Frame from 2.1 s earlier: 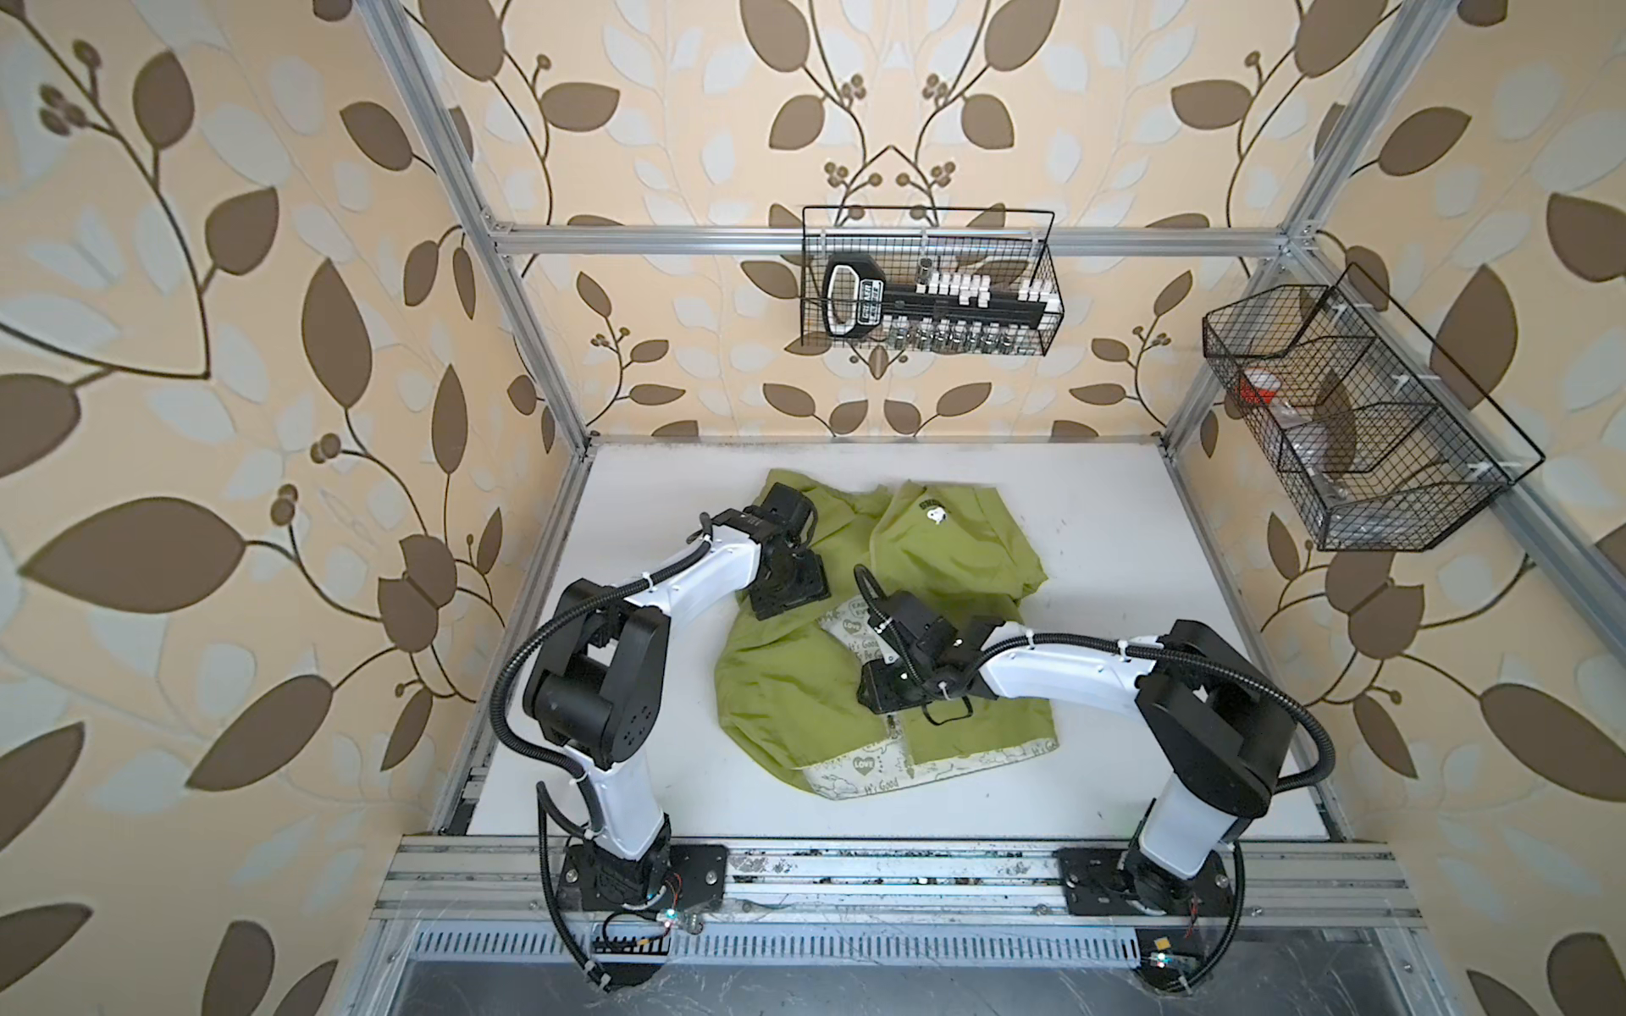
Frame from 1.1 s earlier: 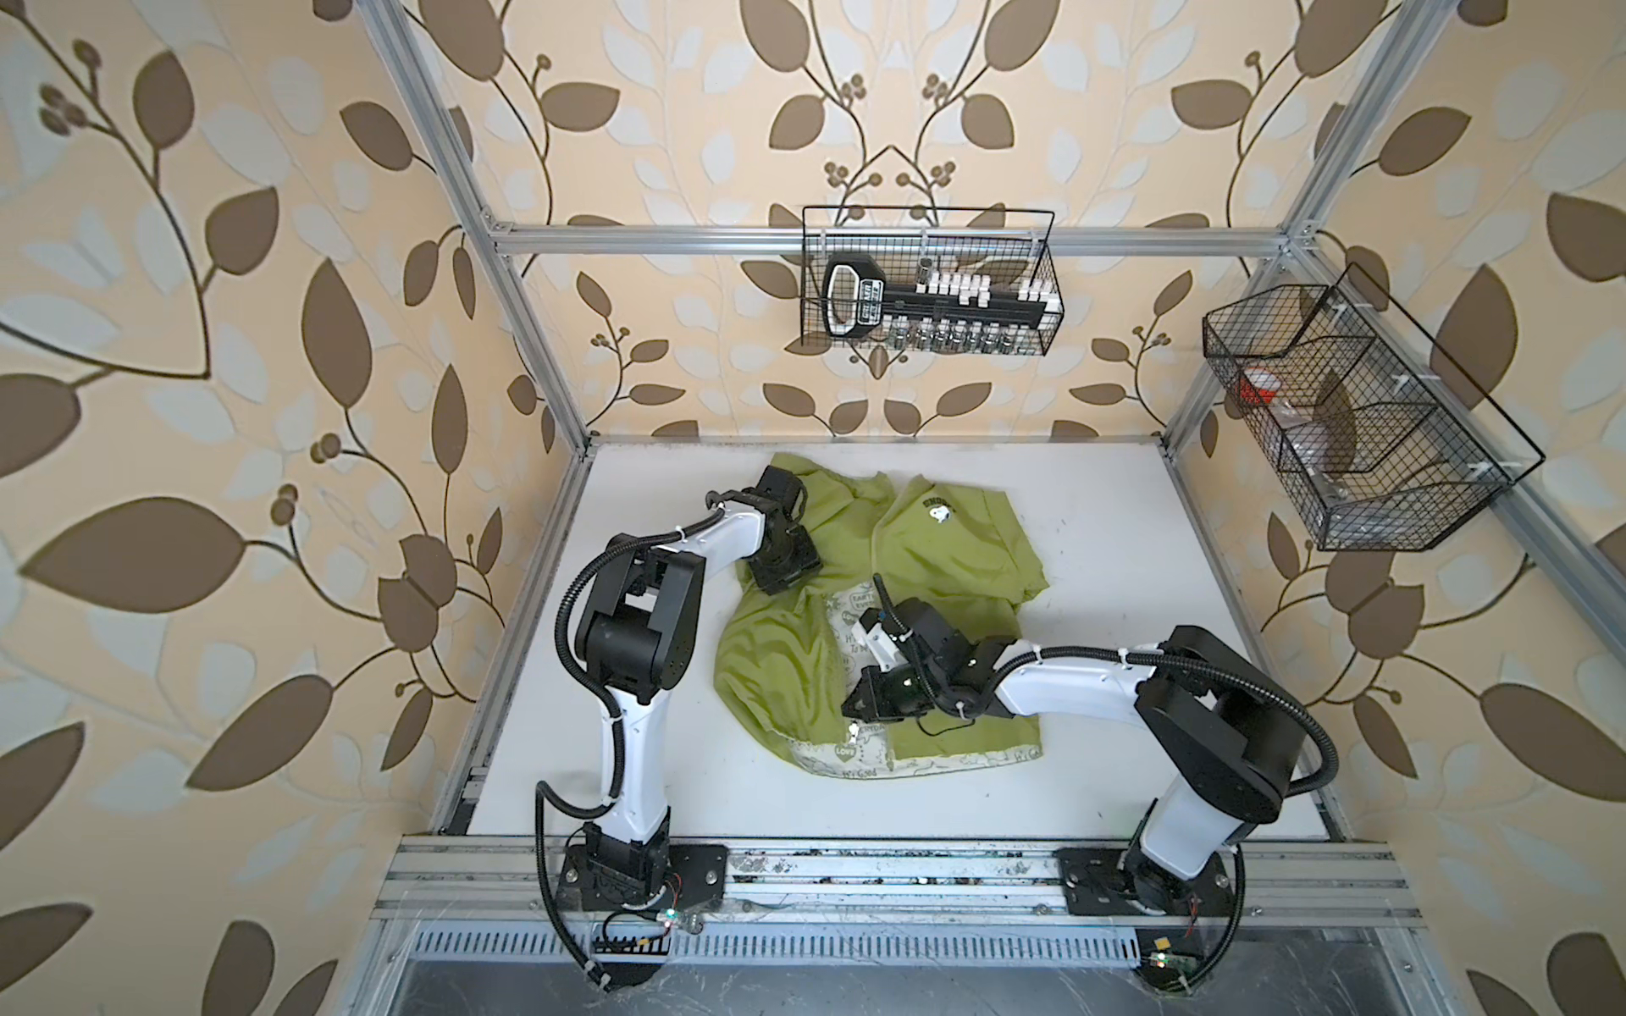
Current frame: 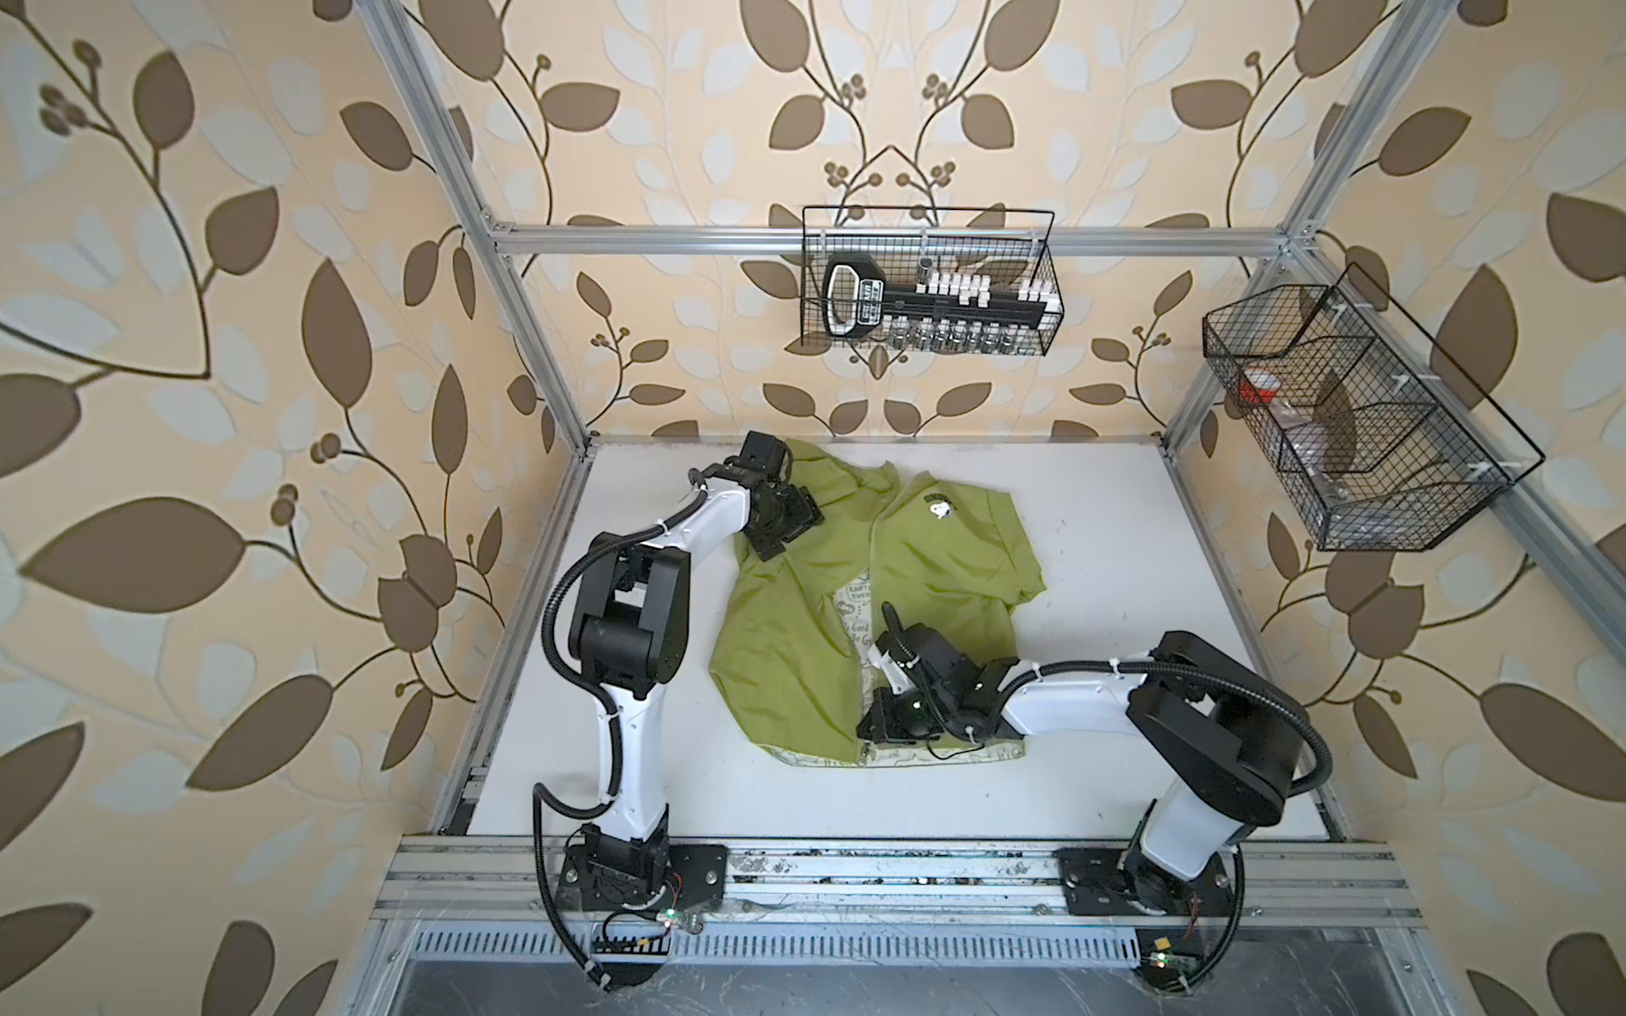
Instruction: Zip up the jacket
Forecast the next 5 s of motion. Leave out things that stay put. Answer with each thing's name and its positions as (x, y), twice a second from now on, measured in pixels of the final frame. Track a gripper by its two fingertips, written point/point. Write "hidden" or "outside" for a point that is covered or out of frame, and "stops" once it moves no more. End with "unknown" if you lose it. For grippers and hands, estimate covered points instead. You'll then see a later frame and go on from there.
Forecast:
robot's left gripper: (785, 544)/(820, 518) (701, 514)/(751, 478) (706, 663)/(747, 626) (663, 641)/(714, 608) (693, 633)/(742, 597) (725, 718)/(757, 676) (730, 742)/(766, 693) (734, 737)/(772, 689) (759, 731)/(796, 692) (772, 730)/(809, 692) (772, 729)/(808, 691)
robot's right gripper: (859, 731)/(860, 731) (853, 706)/(855, 706) (840, 699)/(879, 697) (912, 598)/(970, 592) (983, 595)/(1028, 611) (914, 672)/(947, 674) (879, 709)/(905, 709) (874, 705)/(898, 706) (855, 704)/(874, 705) (845, 708)/(865, 709) (843, 709)/(862, 710)

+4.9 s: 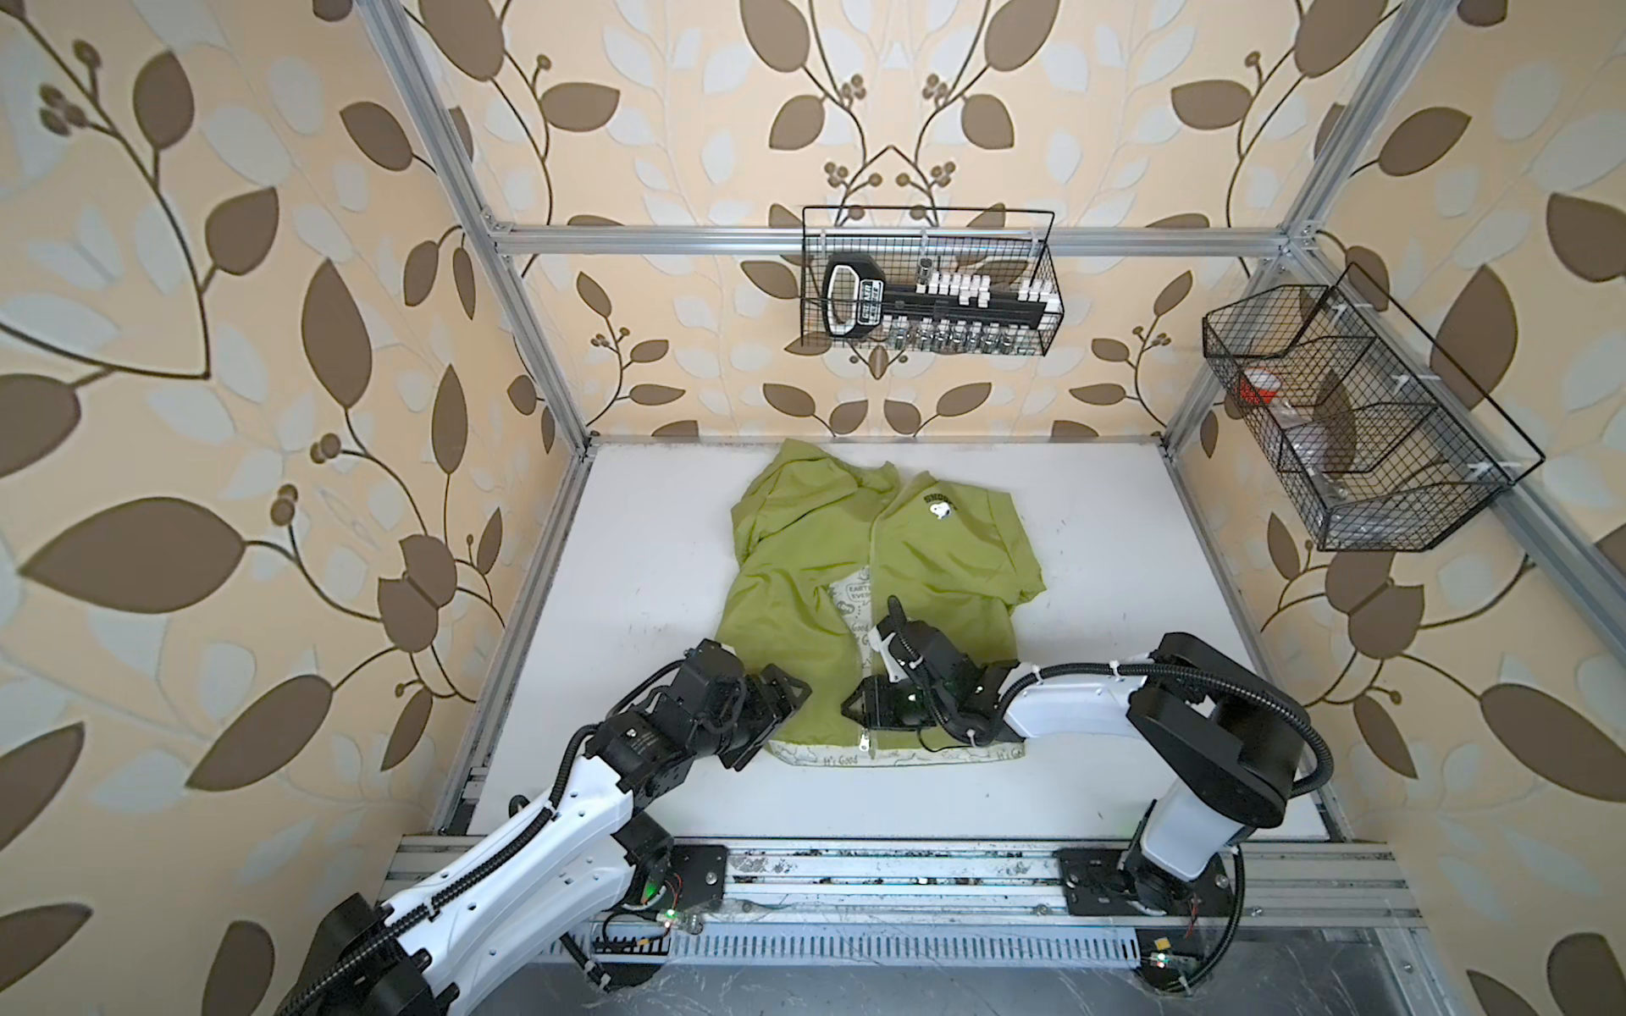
robot's left gripper: (772, 729)/(809, 691) (772, 731)/(808, 692) (775, 725)/(811, 685) (786, 706)/(817, 670) (794, 703)/(814, 669) (808, 716)/(826, 671) (841, 705)/(864, 667) (840, 682)/(868, 655) (827, 670)/(852, 650) (812, 658)/(831, 637) (814, 655)/(836, 632)
robot's right gripper: (843, 710)/(862, 711) (835, 707)/(851, 708) (836, 708)/(840, 708) (829, 693)/(830, 693) (822, 684)/(823, 685) (820, 657)/(821, 658) (814, 645)/(815, 645) (816, 631)/(817, 631) stops

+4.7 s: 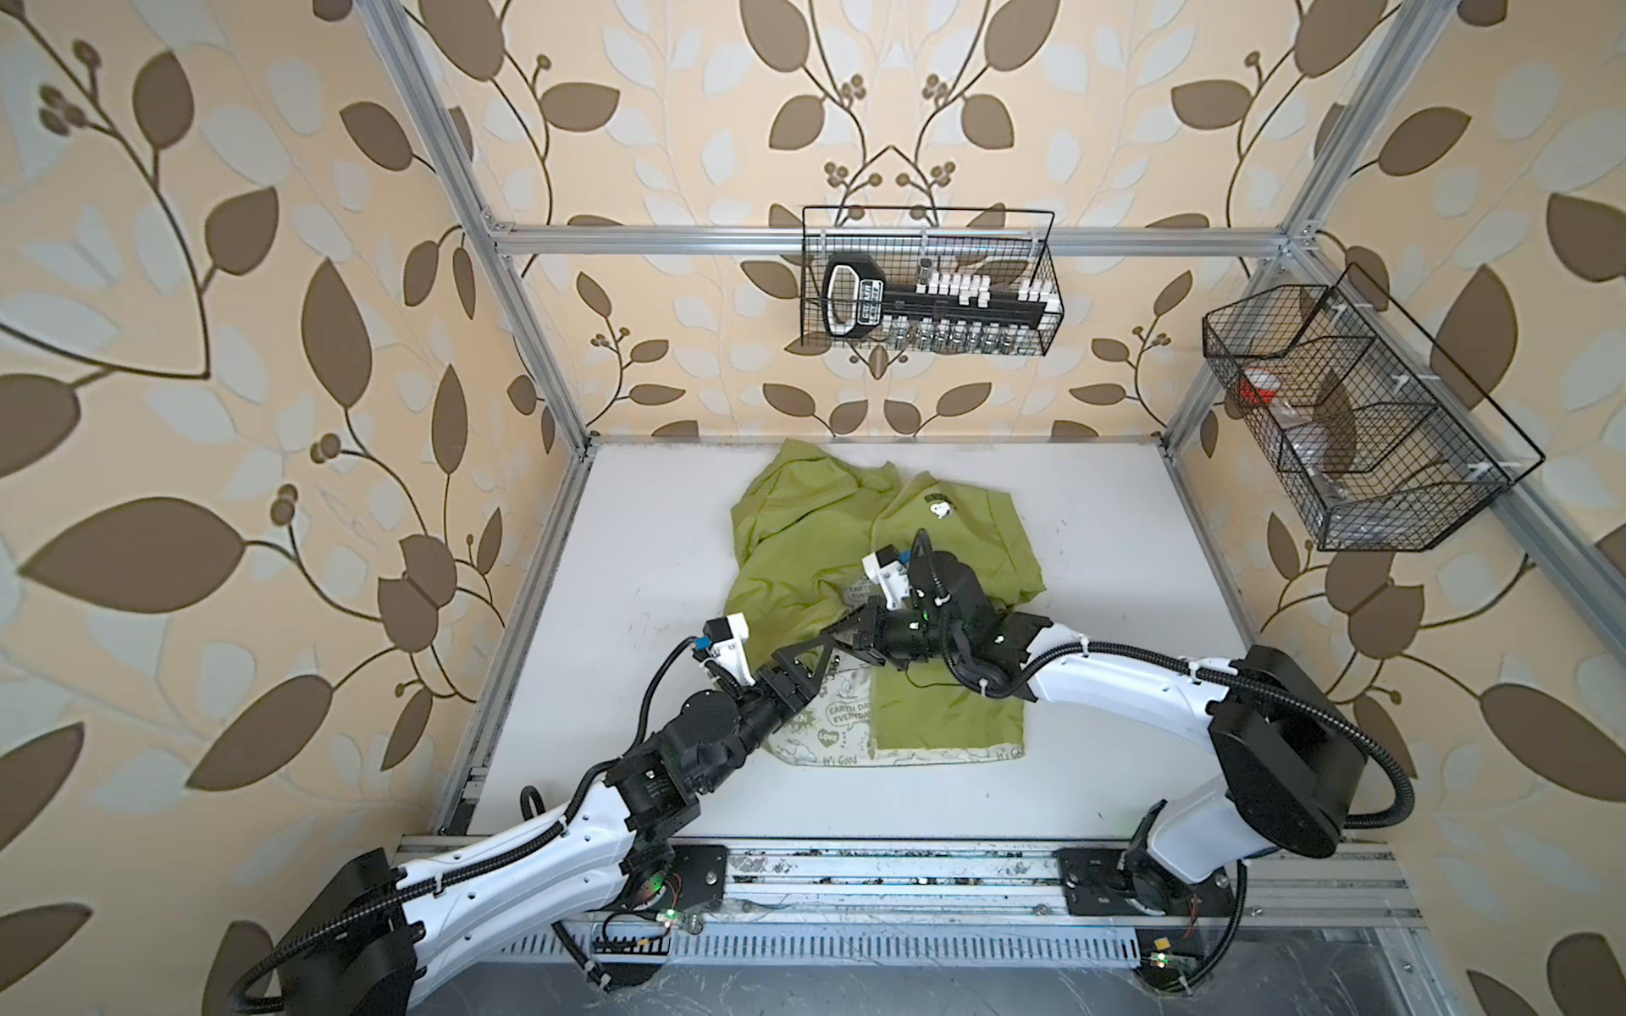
robot's right gripper: (822, 636)/(823, 636) (811, 619)/(812, 619) (815, 615)/(815, 616) (822, 619)/(822, 620) (827, 622)/(828, 623) (829, 621)/(830, 622) (829, 622)/(830, 623) (829, 623)/(830, 623) (840, 623)/(850, 630) (900, 615)/(923, 627) (965, 687)/(988, 697)

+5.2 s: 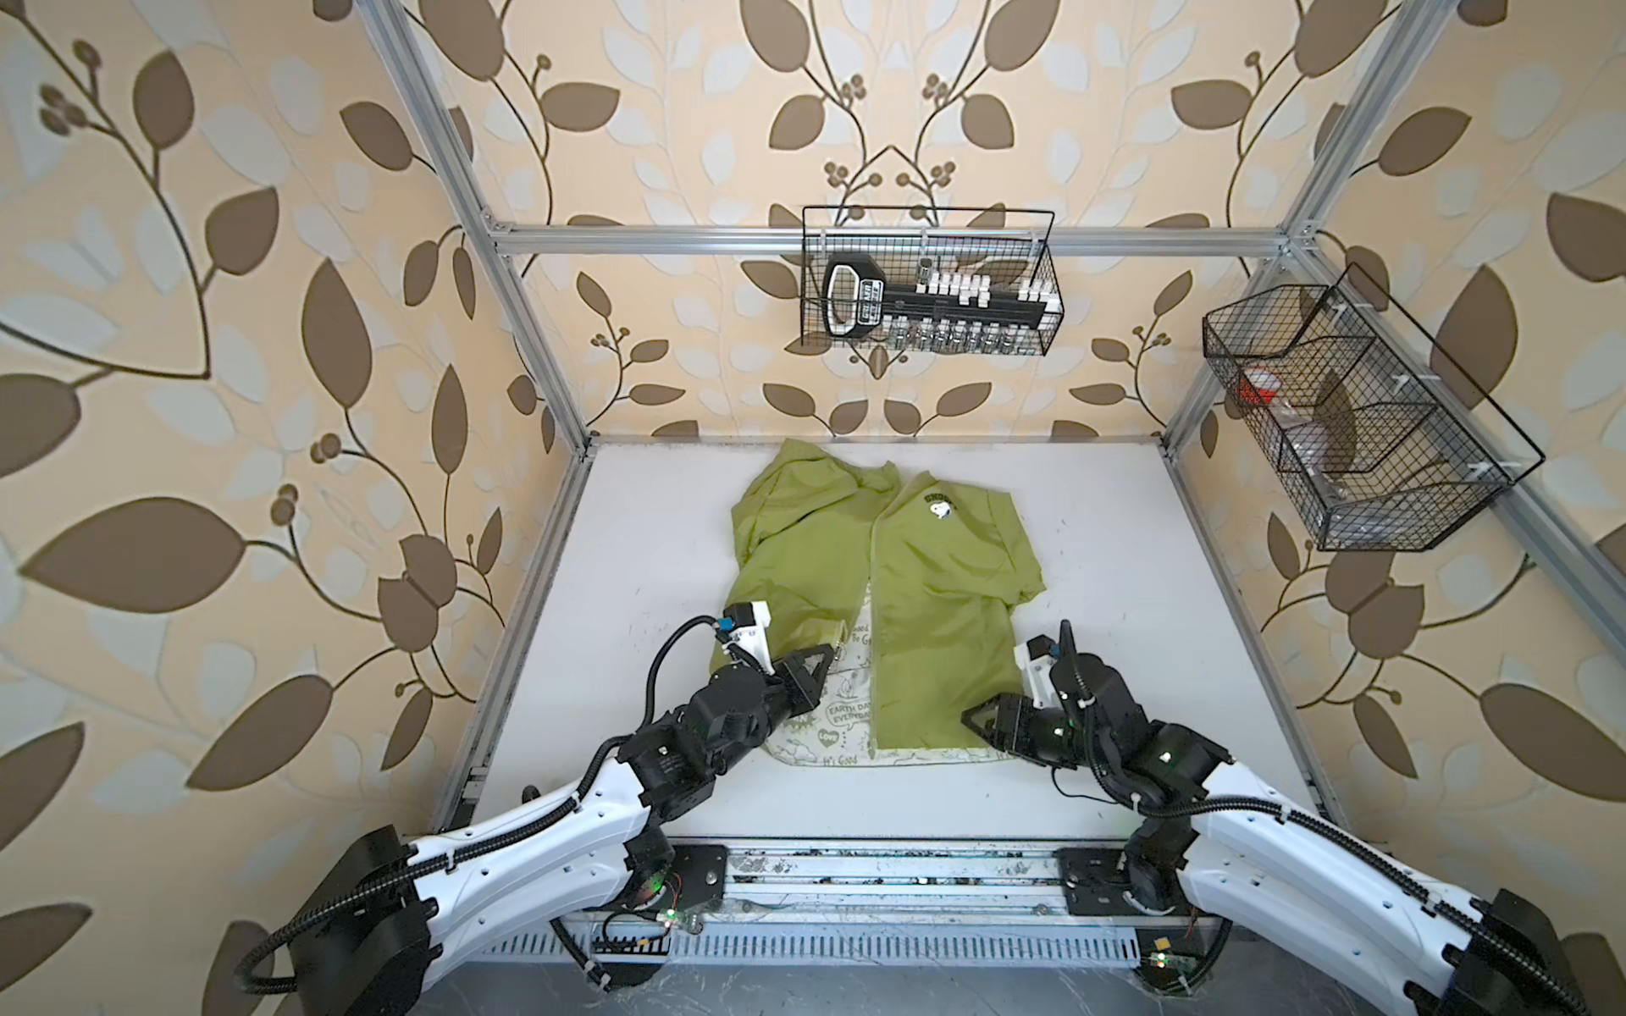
robot's right gripper: (963, 719)/(985, 728) (944, 742)/(973, 757) (982, 719)/(1011, 741) (965, 744)/(995, 763) (971, 729)/(998, 748) (958, 720)/(982, 738) (930, 722)/(952, 740) (883, 721)/(905, 737) (867, 728)/(891, 744) (861, 725)/(880, 741) (894, 723)/(901, 730)

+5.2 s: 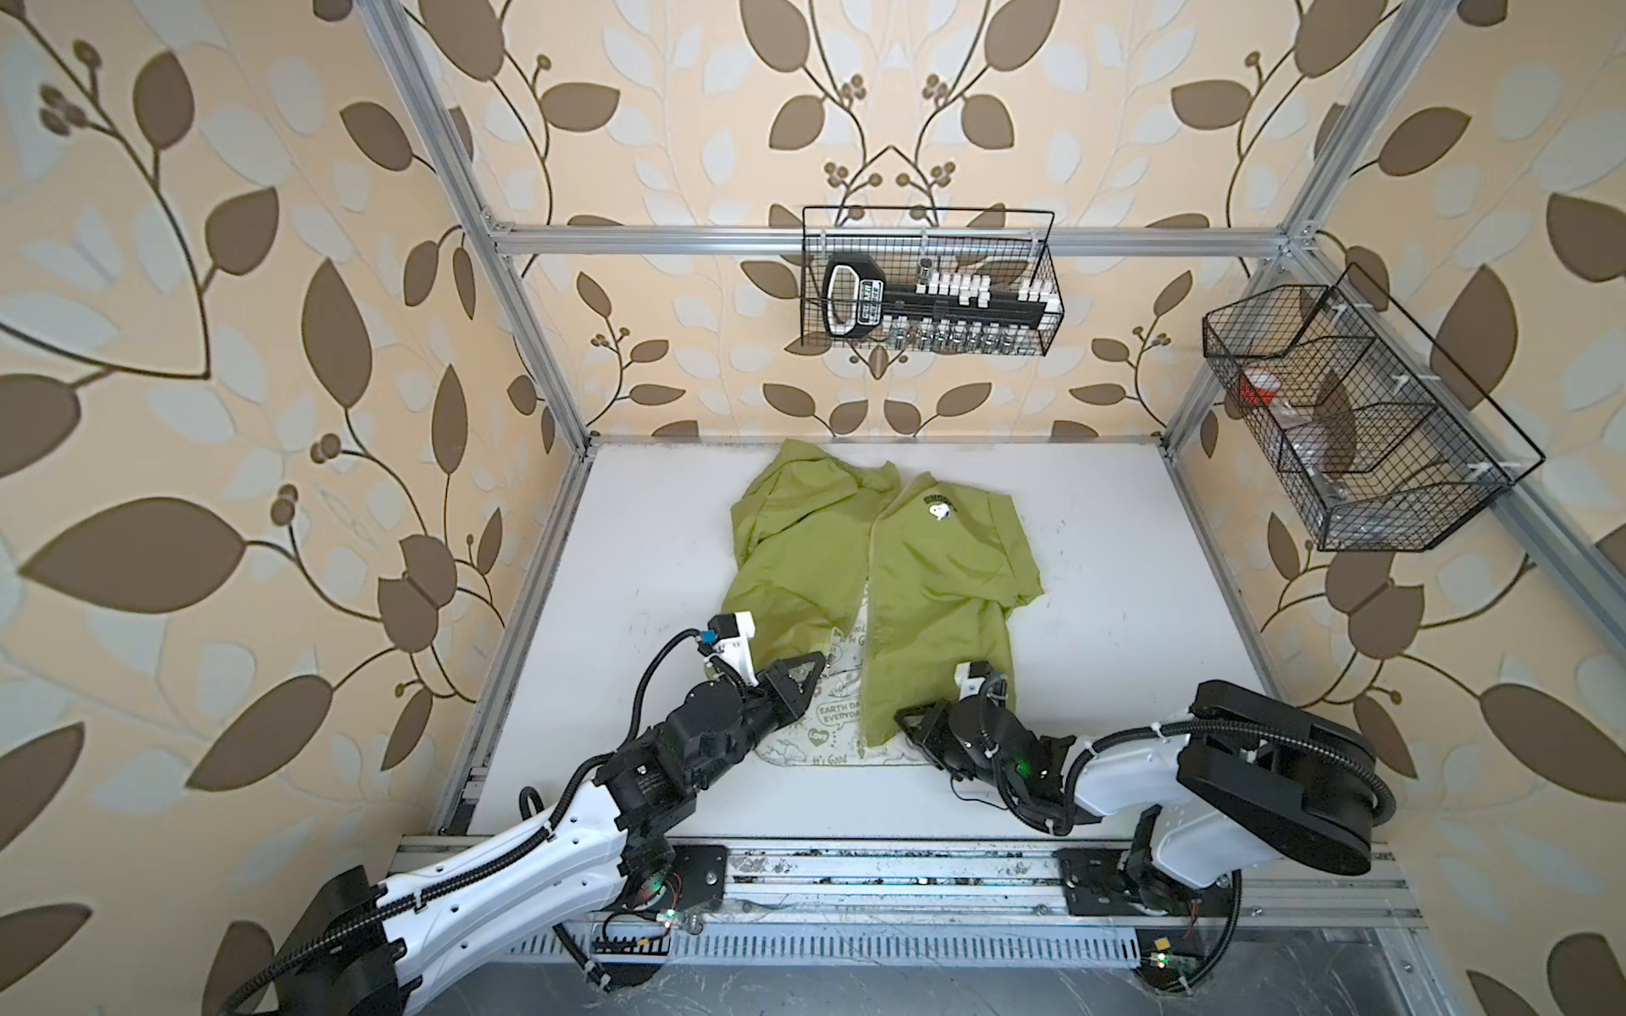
robot's right gripper: (898, 716)/(904, 722) (867, 716)/(881, 730) (856, 711)/(865, 721) (871, 710)/(874, 714) (920, 746)/(921, 747) (901, 744)/(910, 750) (880, 738)/(893, 746) (863, 733)/(876, 743) stops

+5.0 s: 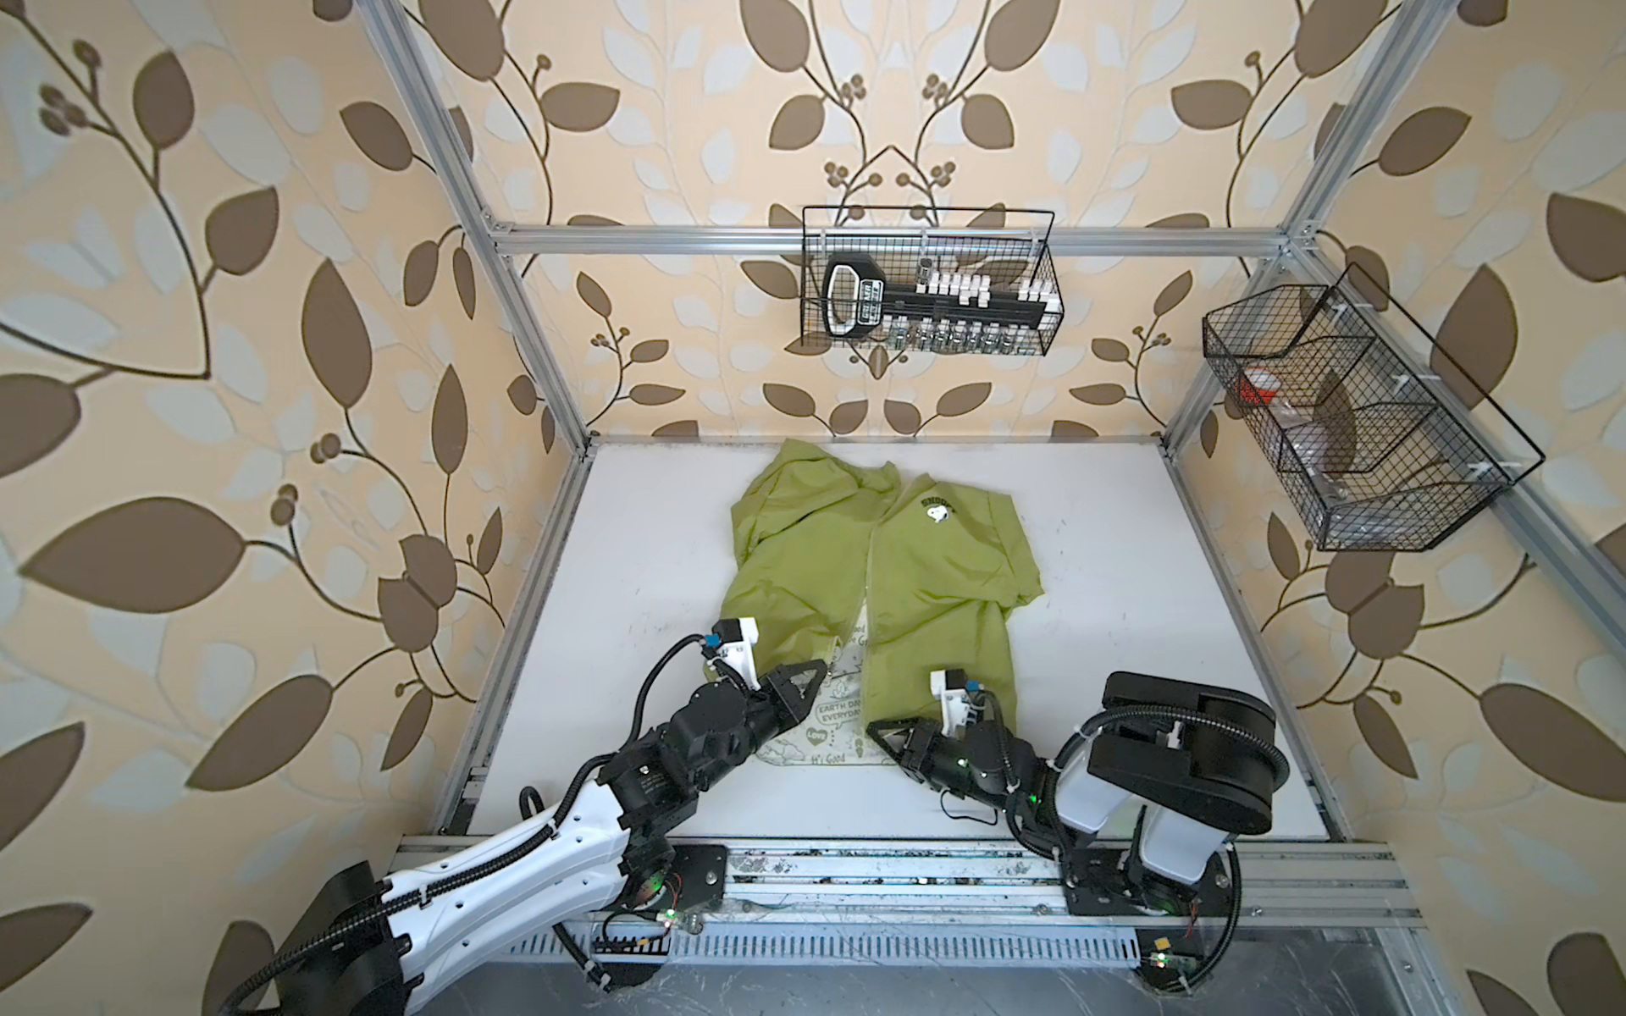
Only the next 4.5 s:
robot's left gripper: (822, 666)/(823, 666) (818, 669)/(819, 669) (816, 659)/(817, 658) (837, 656)/(838, 656) (831, 640)/(832, 640) (850, 627)/(851, 627) (881, 604)/(882, 604) (890, 581)/(890, 581) (878, 572)/(879, 572) (870, 573)/(870, 573)
robot's right gripper: (870, 729)/(874, 733) (875, 714)/(876, 714) (869, 682)/(870, 683) (887, 669)/(888, 669) (915, 655)/(916, 655) (940, 624)/(941, 624) (929, 598)/(930, 598) (930, 582)/(931, 582) (917, 576)/(918, 577) (906, 575)/(906, 575)

